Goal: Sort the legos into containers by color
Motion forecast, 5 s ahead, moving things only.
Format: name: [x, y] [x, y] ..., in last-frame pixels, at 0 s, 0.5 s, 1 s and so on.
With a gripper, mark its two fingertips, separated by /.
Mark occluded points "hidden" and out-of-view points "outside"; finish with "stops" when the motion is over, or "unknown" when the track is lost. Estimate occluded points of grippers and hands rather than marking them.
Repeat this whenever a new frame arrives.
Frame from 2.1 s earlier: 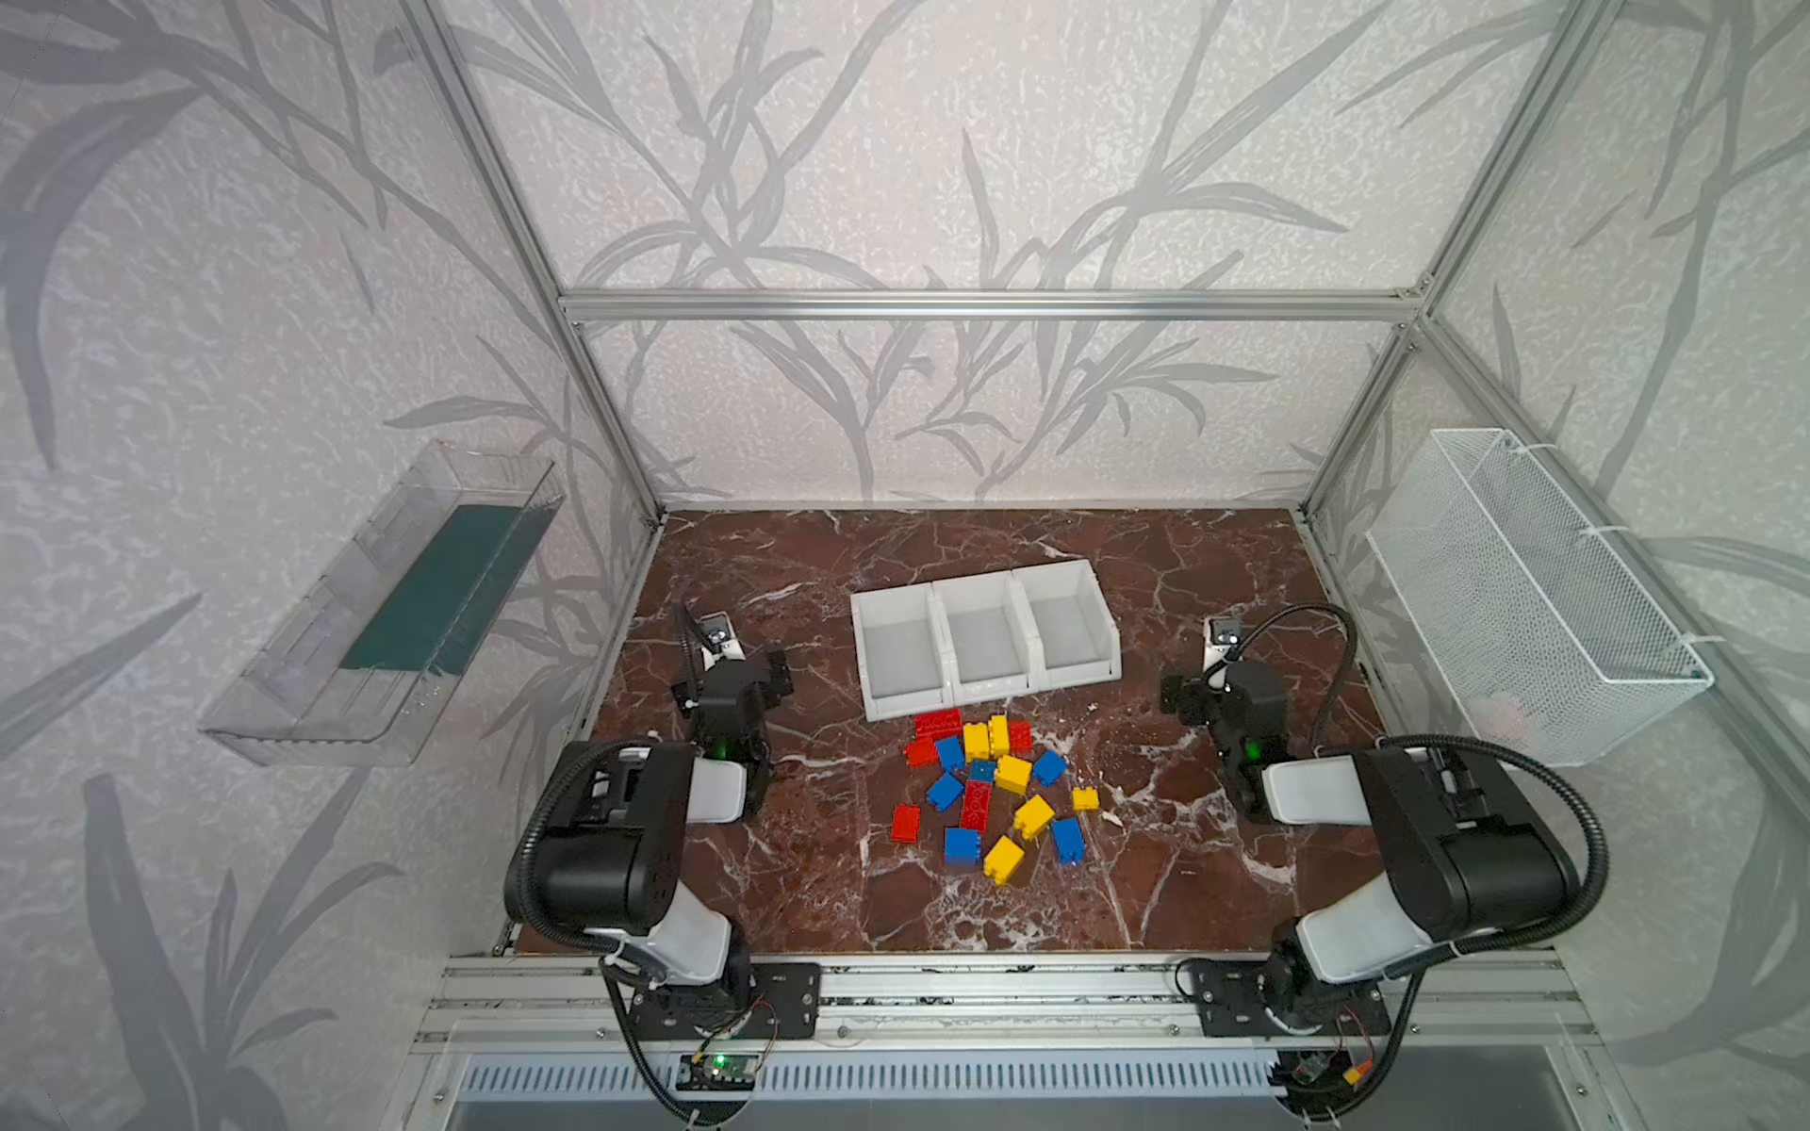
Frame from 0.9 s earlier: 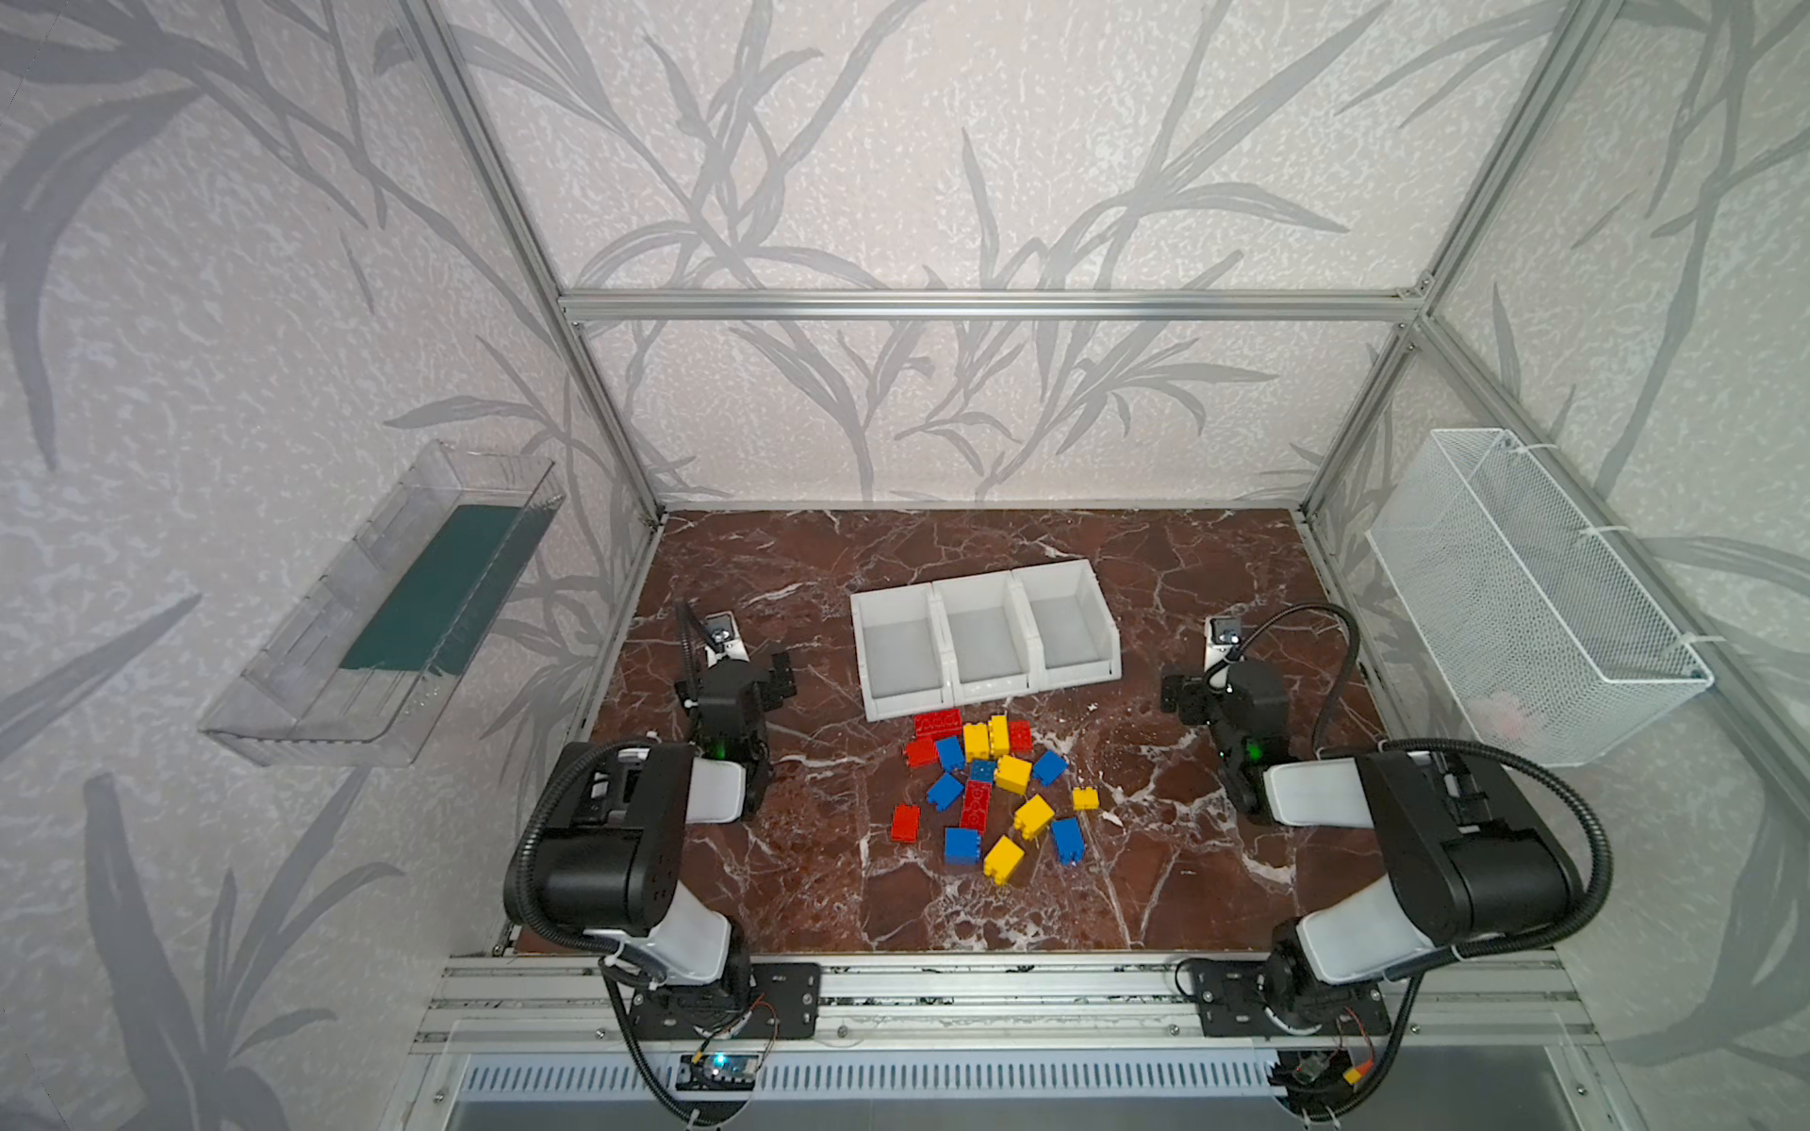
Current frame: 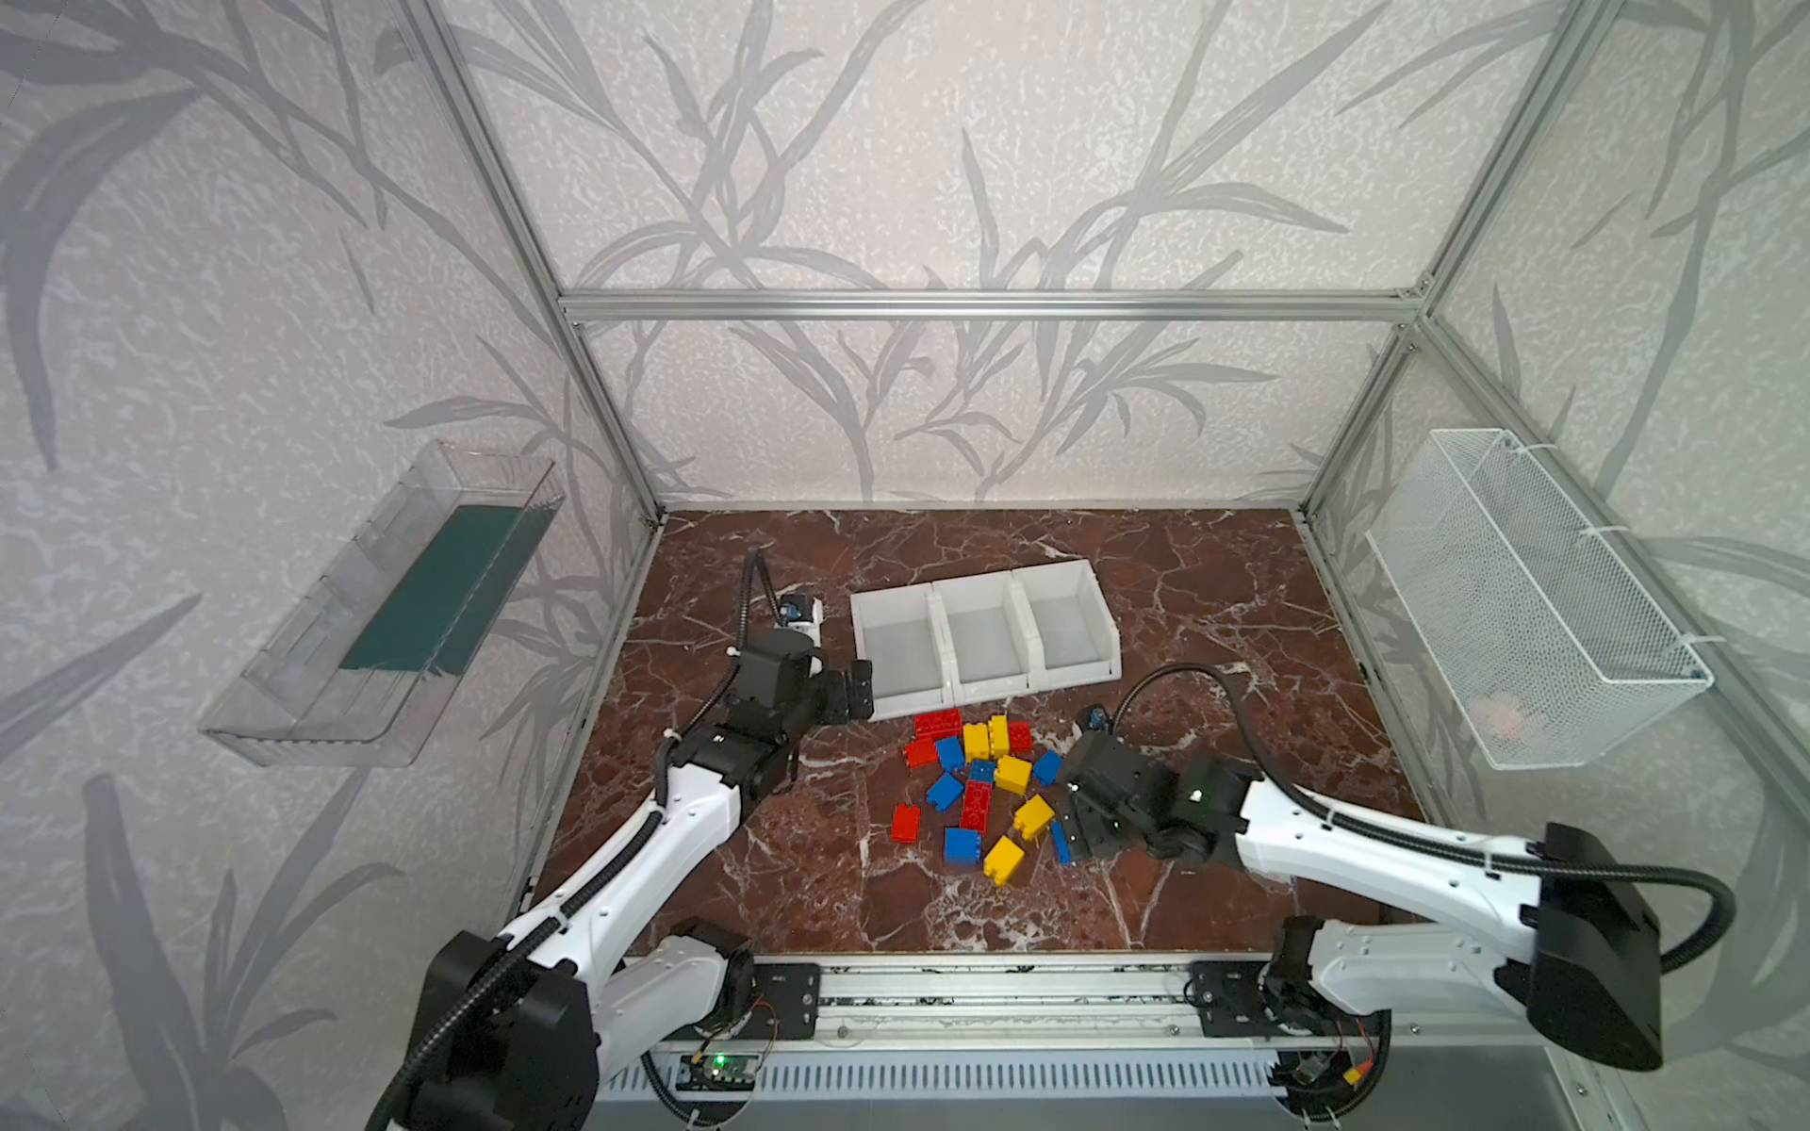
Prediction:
blue lego brick: [1066, 840] hidden hidden hidden hidden hidden [1055, 652] stops
left gripper: [860, 710]/[865, 679] [868, 724]/[877, 690] [869, 731]/[878, 697] [871, 736]/[879, 702] [874, 742]/[883, 708] [880, 749]/[889, 715] [905, 766]/[918, 732] [970, 810]/[989, 774] [1017, 836]/[1039, 804] [1021, 833]/[1042, 805] [1020, 813]/[1039, 788]
right gripper: [1077, 854]/[1066, 817] [1069, 860]/[1058, 823] [1074, 809]/[1066, 778] [1081, 750]/[1072, 721] [1069, 672]/[1061, 644] [1058, 656]/[1049, 626] [1071, 664]/[1061, 628] [1140, 730]/[1134, 694] [1199, 800]/[1196, 760] [1205, 813]/[1202, 773] [1210, 823]/[1207, 784]

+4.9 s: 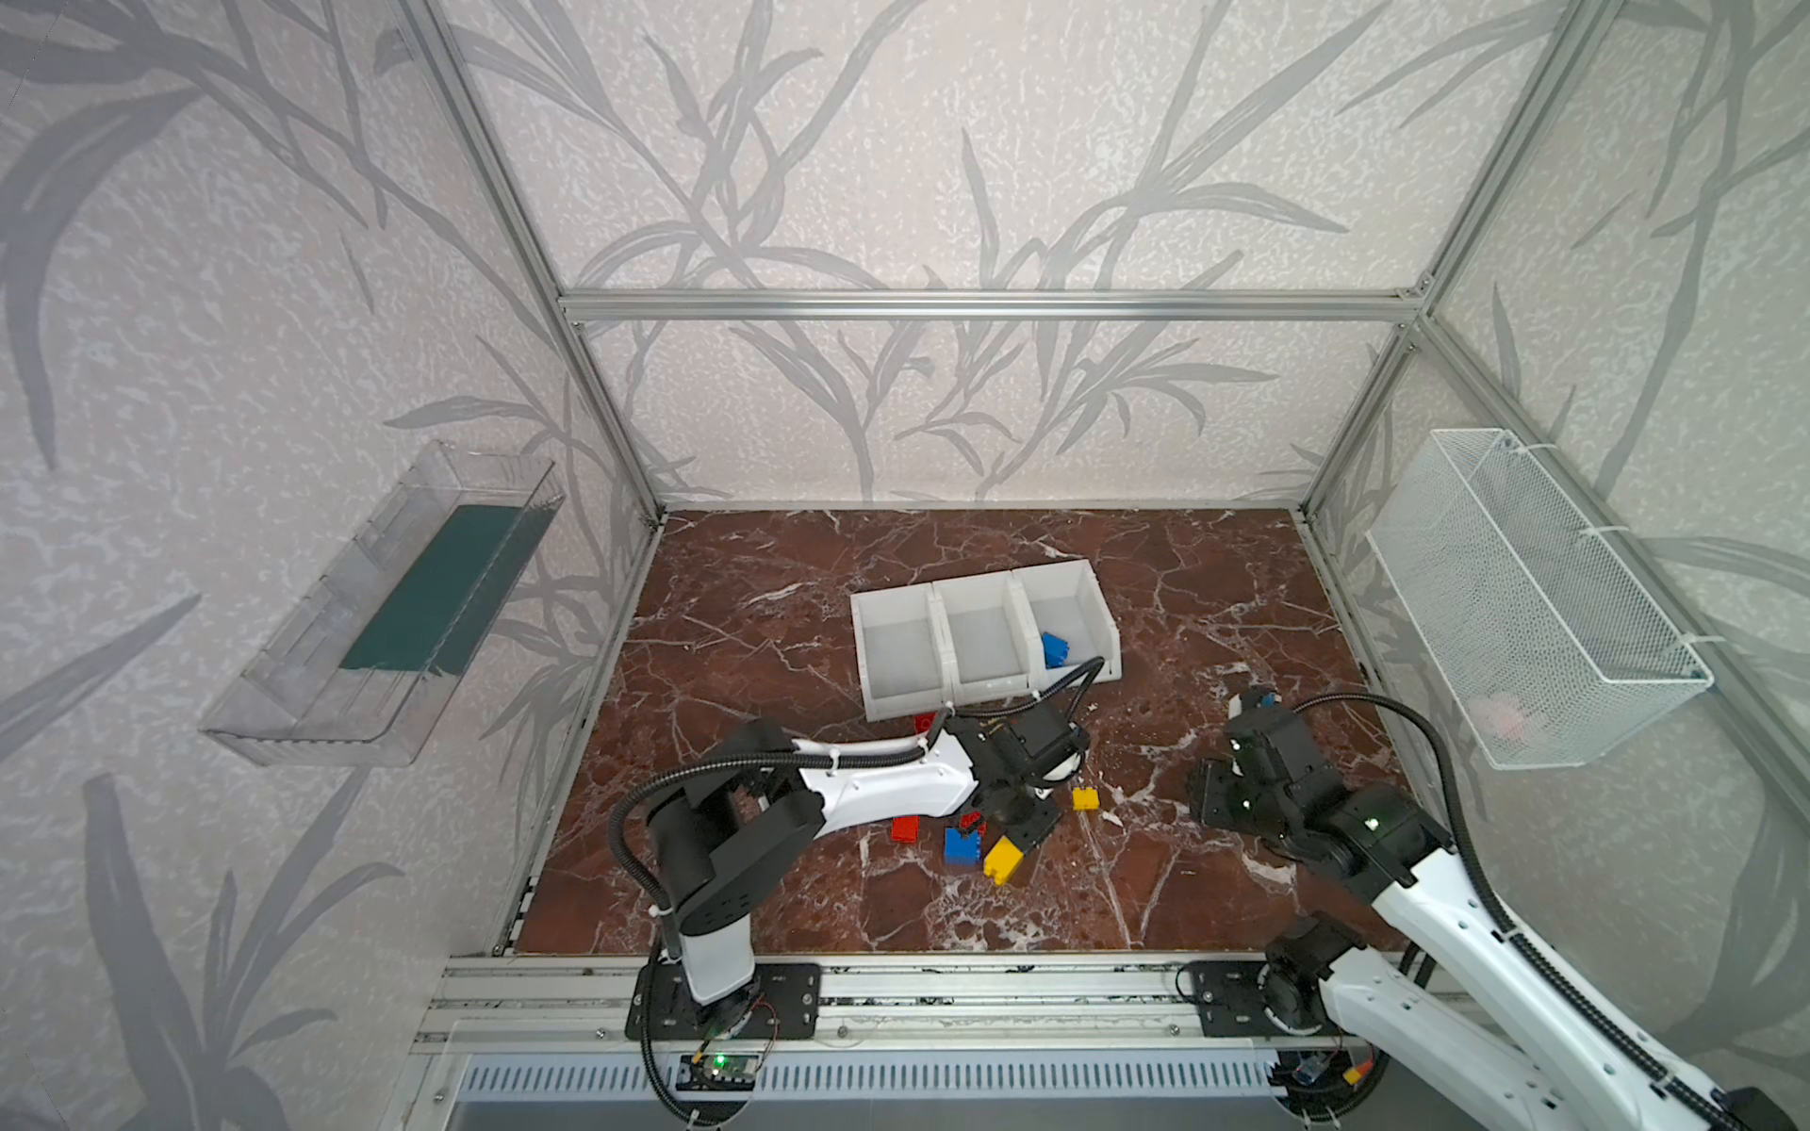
left gripper: [1024, 831]/[1044, 806] [1003, 740]/[1022, 715] [980, 669]/[997, 642] [945, 675]/[961, 643] [911, 681]/[925, 645] [840, 698]/[846, 664] [826, 713]/[829, 676] [829, 718]/[832, 681] stops
right gripper: [1210, 823]/[1208, 783] [1209, 824]/[1206, 785] [1201, 827]/[1197, 787] [1166, 832]/[1160, 792] [1131, 837]/[1123, 797] [990, 860]/[970, 826] [959, 868]/[942, 834] [964, 868]/[950, 831] [970, 868]/[956, 837] [957, 857]/[943, 829] [982, 727]/[969, 698]

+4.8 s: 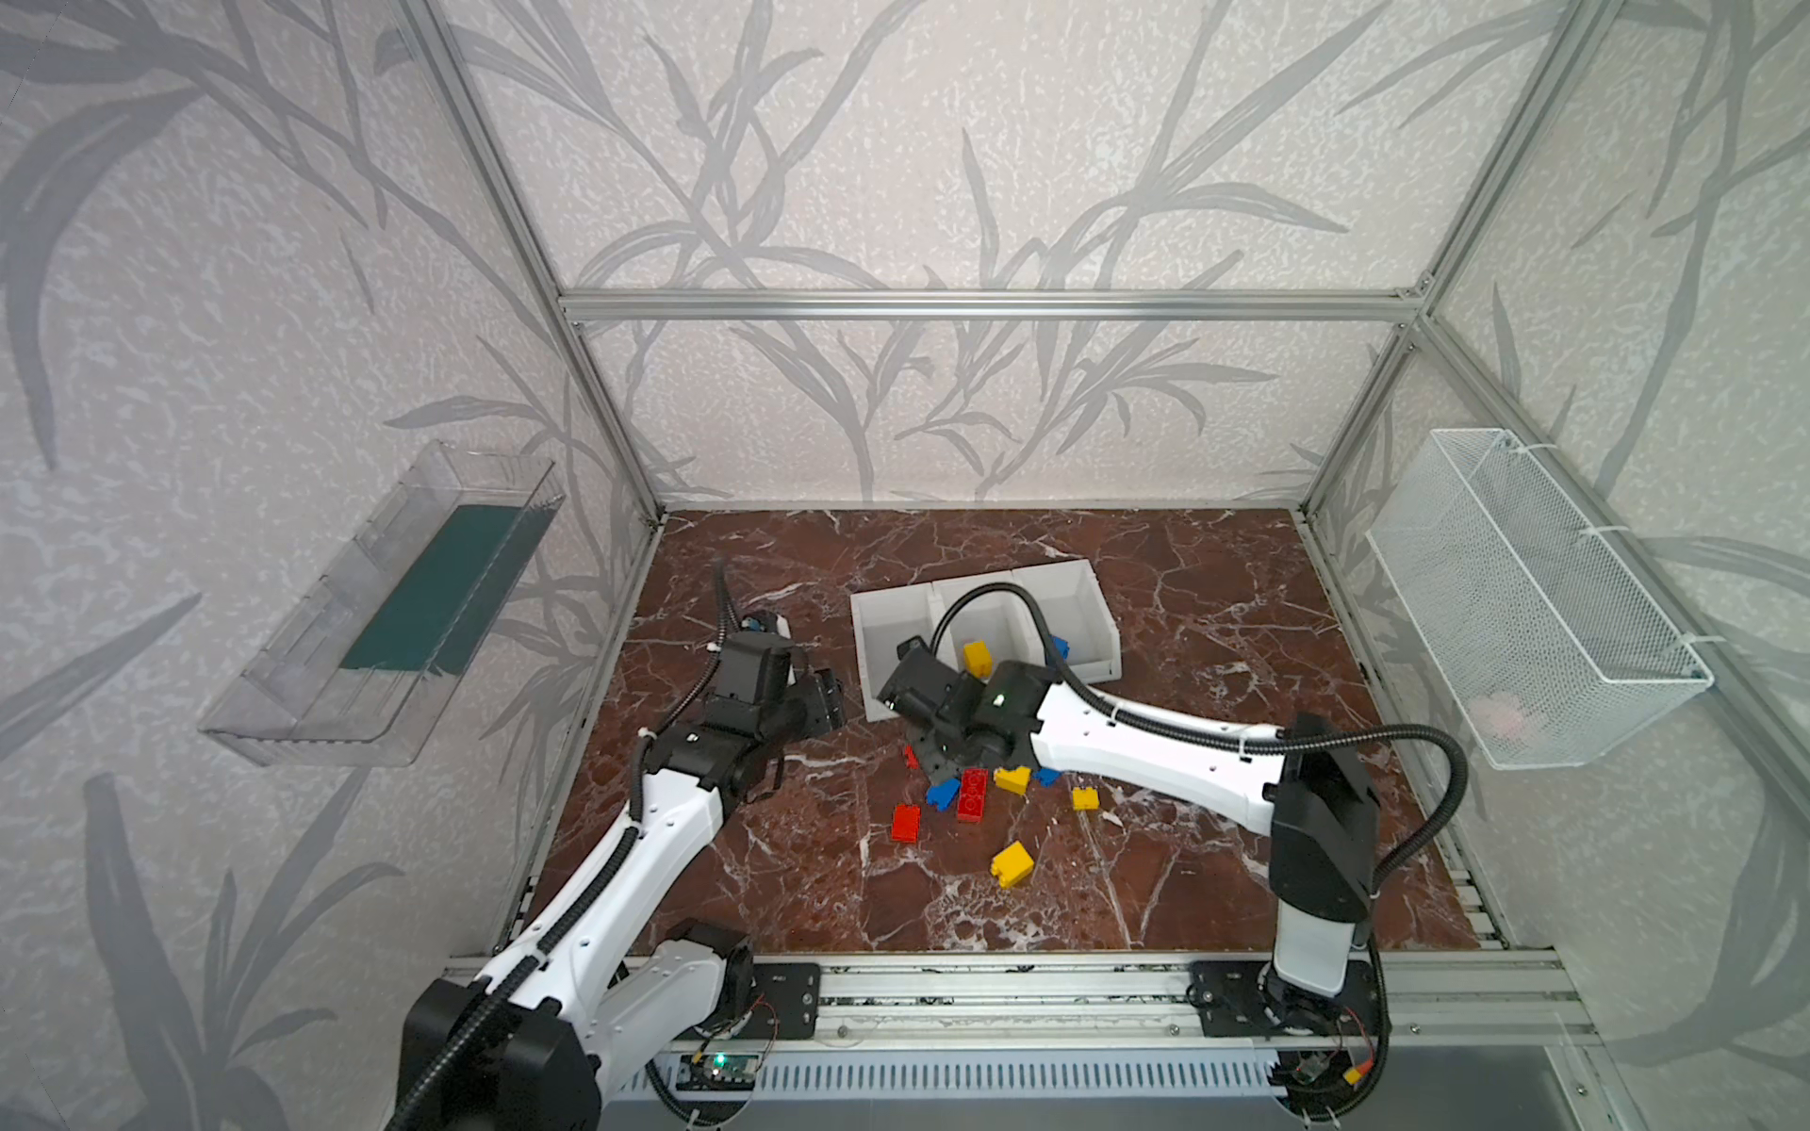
long red lego brick: [970, 795] [970, 795] [970, 795] [970, 795] [970, 795] [970, 795] [968, 793] [967, 792] hidden [916, 663] [914, 644]
left gripper: [832, 727]/[834, 690] [839, 736]/[841, 699] [849, 747]/[854, 710] [890, 781]/[898, 742] [950, 807]/[964, 770] [967, 811]/[984, 778] [965, 808]/[981, 778] [947, 750]/[962, 721] [920, 668]/[935, 635] [911, 672]/[927, 635] [900, 677]/[912, 640]
right gripper: [942, 772]/[928, 744] [1043, 659]/[1031, 631] [1070, 643]/[1057, 608] [1076, 651]/[1069, 615] [1128, 720]/[1123, 683] [1148, 755]/[1142, 715] [1157, 762]/[1151, 722] [1165, 770]/[1159, 730] [1167, 777]/[1161, 737] [1154, 790]/[1147, 750] [1125, 814]/[1114, 774]

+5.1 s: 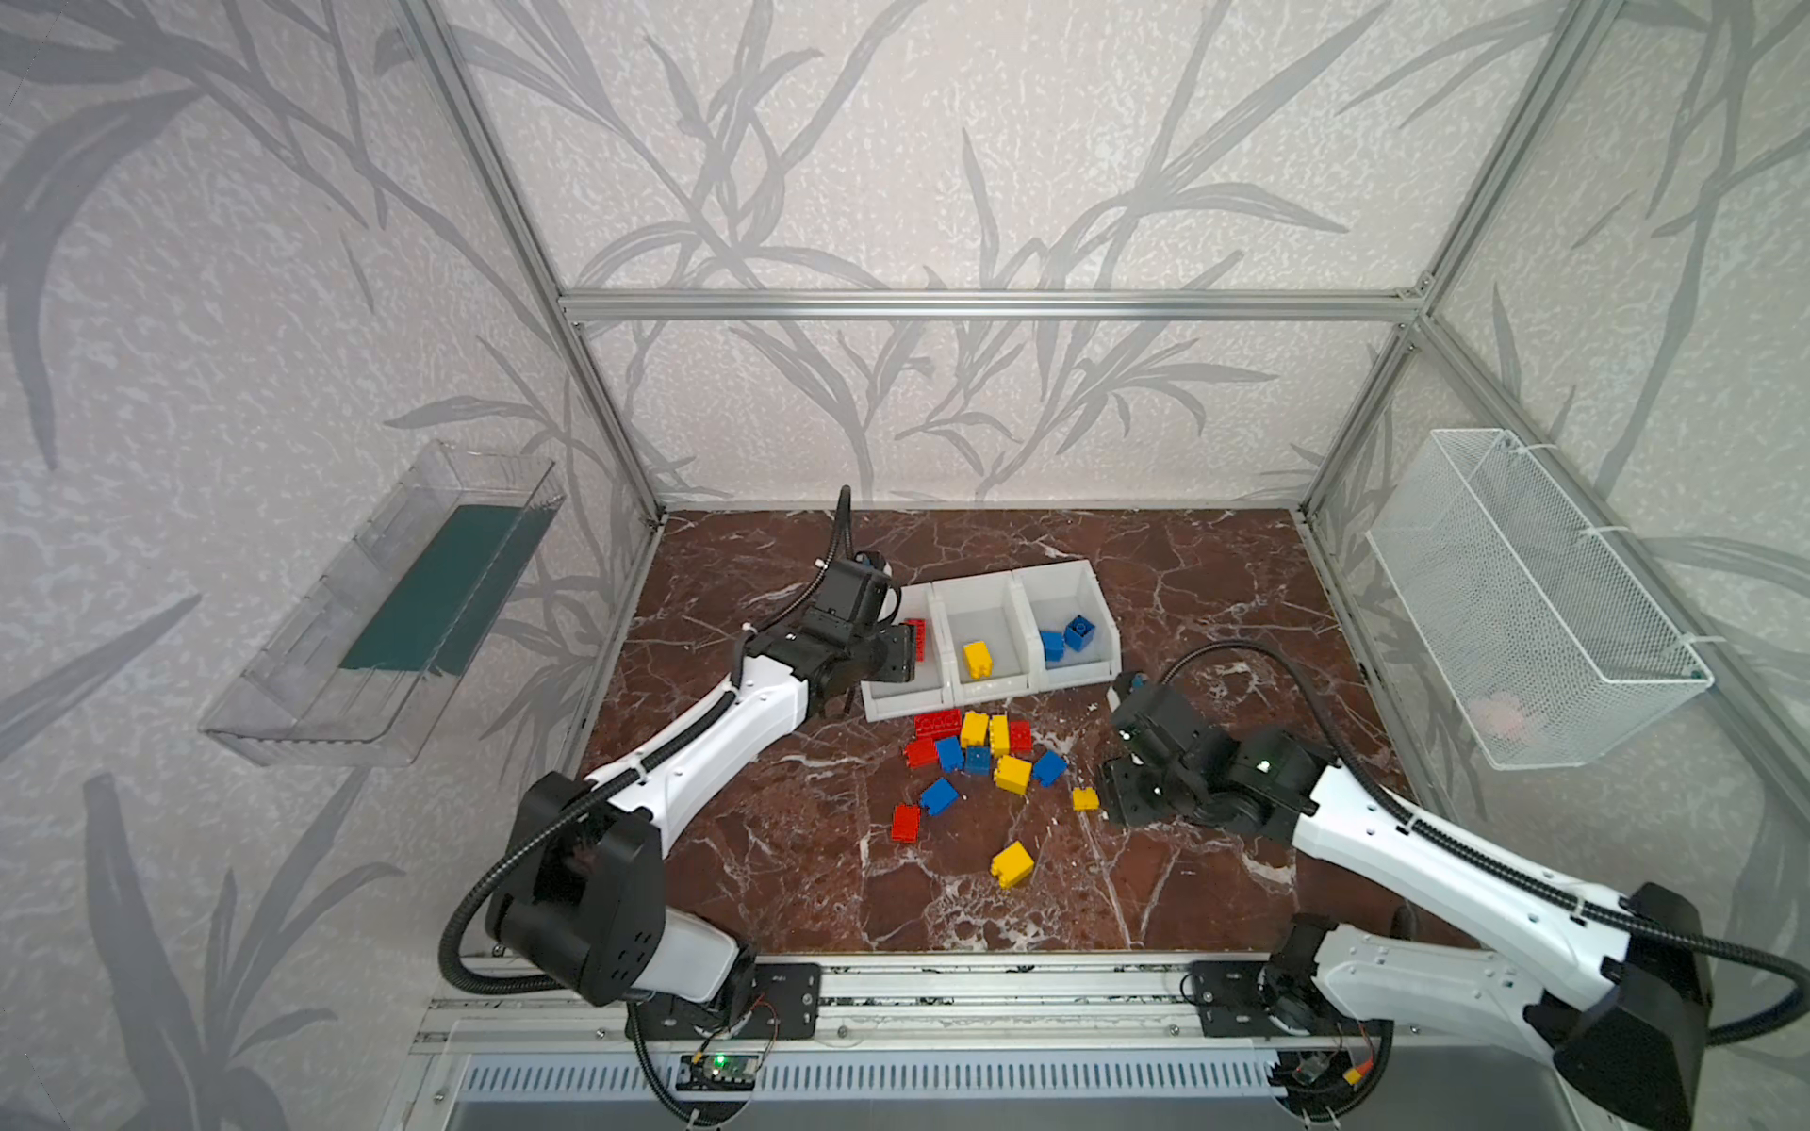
yellow lego brick: [1013, 865] [1013, 865] hidden hidden hidden hidden [999, 661] stops
left gripper: [896, 679]/[908, 642] [863, 721]/[871, 684] [861, 725]/[869, 688] [860, 732]/[867, 695] [862, 746]/[867, 709] [866, 756]/[871, 719] [868, 766]/[876, 729] [884, 792]/[892, 755] [902, 837]/[914, 801] [900, 839]/[914, 807] [908, 819]/[923, 788]
right gripper: [1117, 820]/[1106, 780] [1037, 893]/[1017, 859] [1023, 888]/[1007, 856] [1006, 839]/[991, 809] [997, 684]/[984, 656] [995, 650]/[981, 616] [993, 653]/[976, 616] [1003, 654]/[986, 617] [1069, 701]/[1057, 664] [1103, 742]/[1096, 703] [1128, 764]/[1122, 724]

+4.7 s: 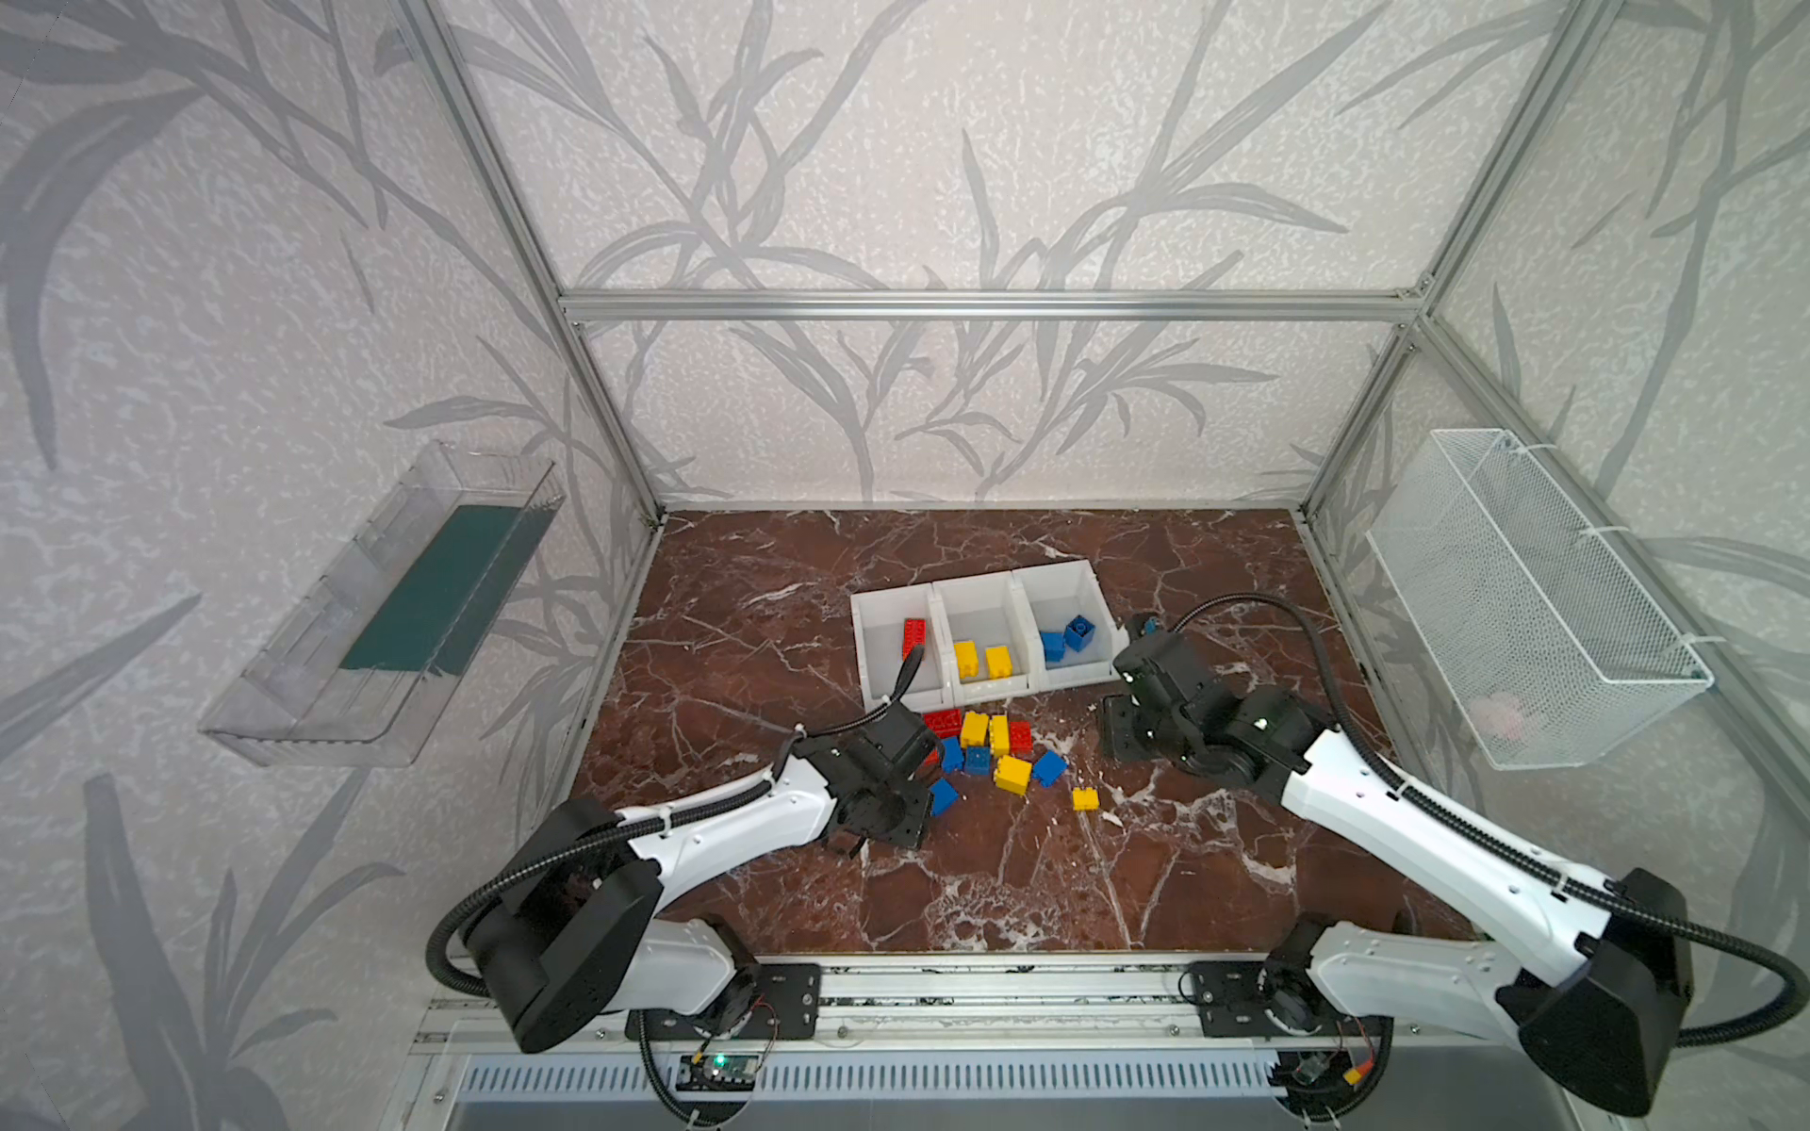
left gripper: [899, 840]/[914, 809] [913, 809]/[927, 778] [916, 764]/[930, 732] [896, 687]/[911, 656] [895, 693]/[911, 656] [881, 715]/[894, 681] [868, 754]/[876, 719] [863, 765]/[871, 728] stops
right gripper: [1114, 755]/[1109, 715] [1135, 769]/[1129, 729] [1150, 780]/[1144, 741] [1154, 789]/[1148, 749] [1146, 792]/[1140, 753] [1104, 797]/[1095, 757] [1032, 792]/[1018, 755] [1013, 792]/[999, 755] [1015, 790]/[1003, 758] [1004, 748]/[993, 720] [984, 671]/[973, 643]

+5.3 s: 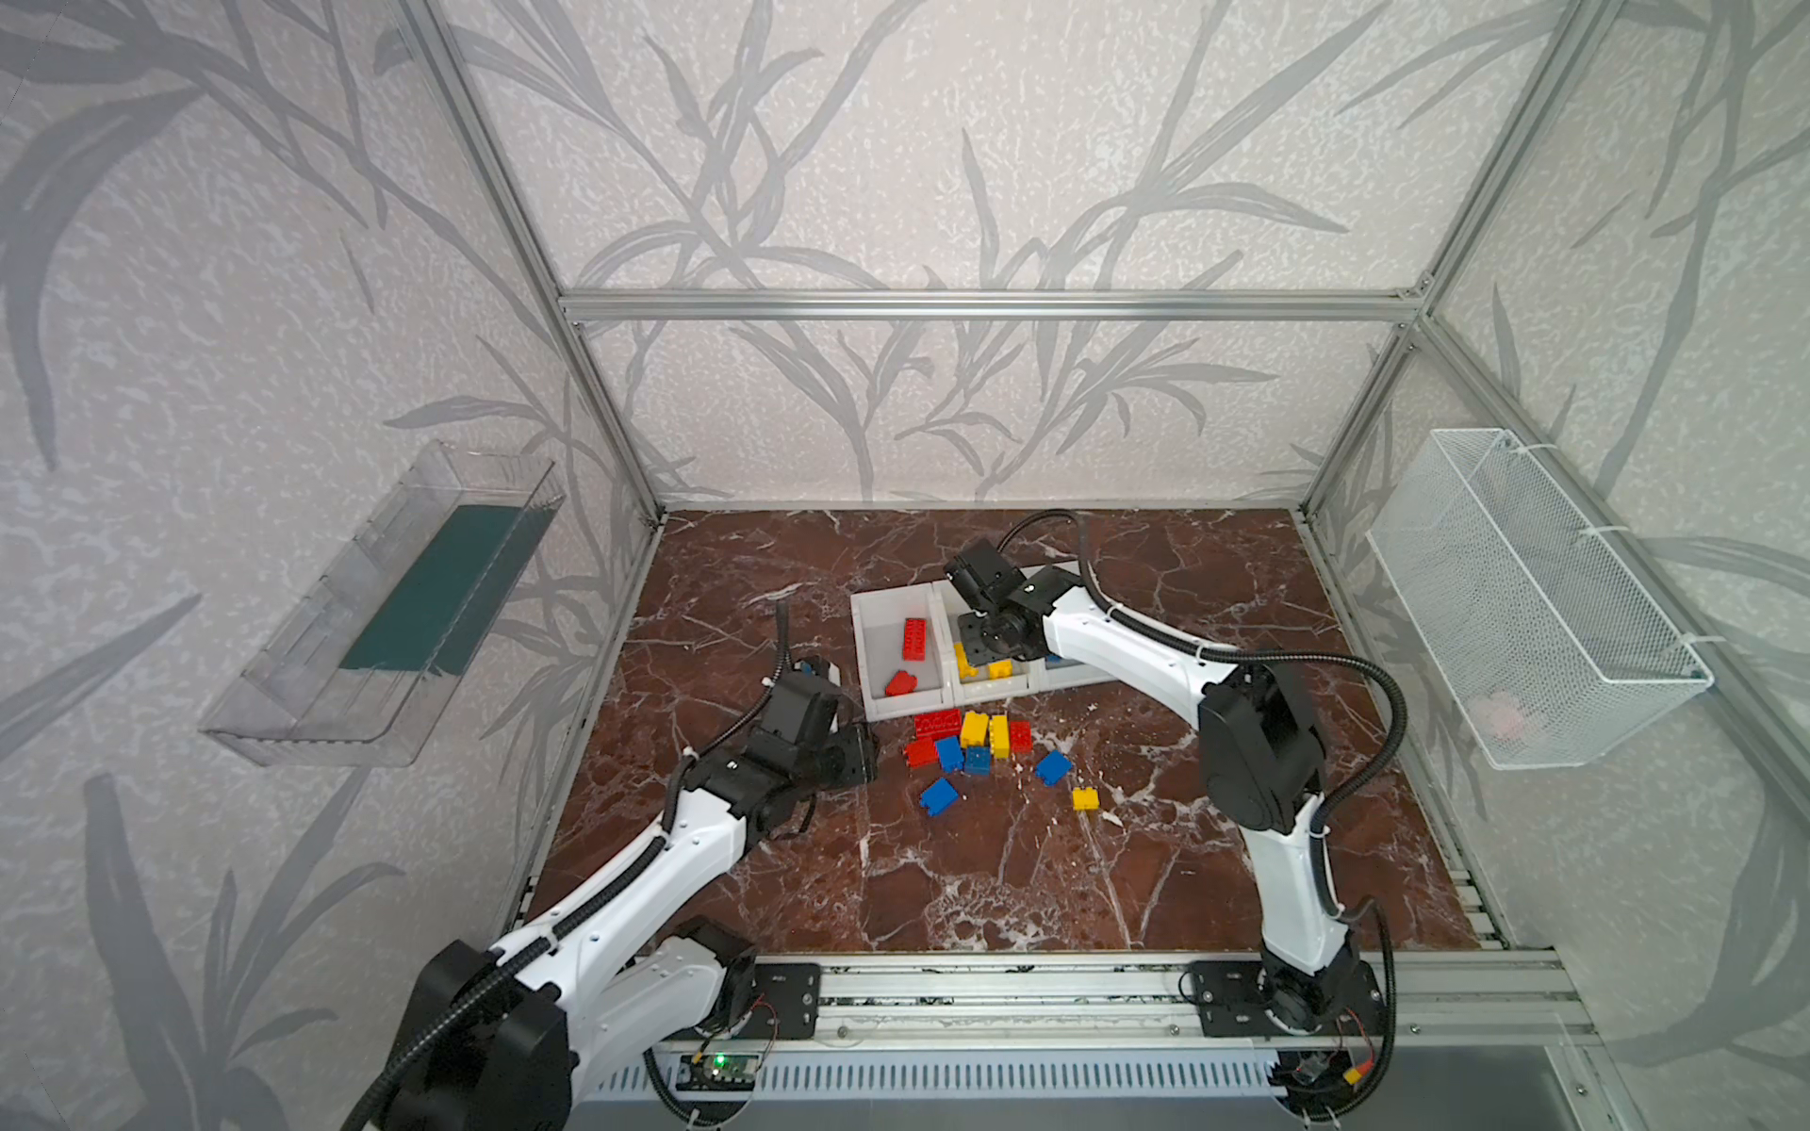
blue lego brick: [939, 797] [939, 797] [939, 797] [939, 797] hidden hidden hidden hidden hidden hidden [1044, 611]
left gripper: [865, 778]/[874, 741] [867, 780]/[876, 743] [875, 787]/[885, 750] [910, 807]/[925, 770] [932, 814]/[951, 784] [950, 778]/[969, 751] [977, 721]/[995, 694] [1004, 664]/[1021, 636] [1007, 646]/[1023, 617] [1001, 635]/[1016, 605] [995, 625]/[1010, 594]
right gripper: [984, 659]/[973, 631] [980, 657]/[967, 622] [1024, 690]/[1012, 653] [1101, 765]/[1093, 727] [1145, 815]/[1139, 776] [1155, 828]/[1149, 788] [1156, 831]/[1150, 791] [1157, 834]/[1151, 795] [1148, 832]/[1141, 793] [1138, 830]/[1131, 791] [1128, 828]/[1120, 789]

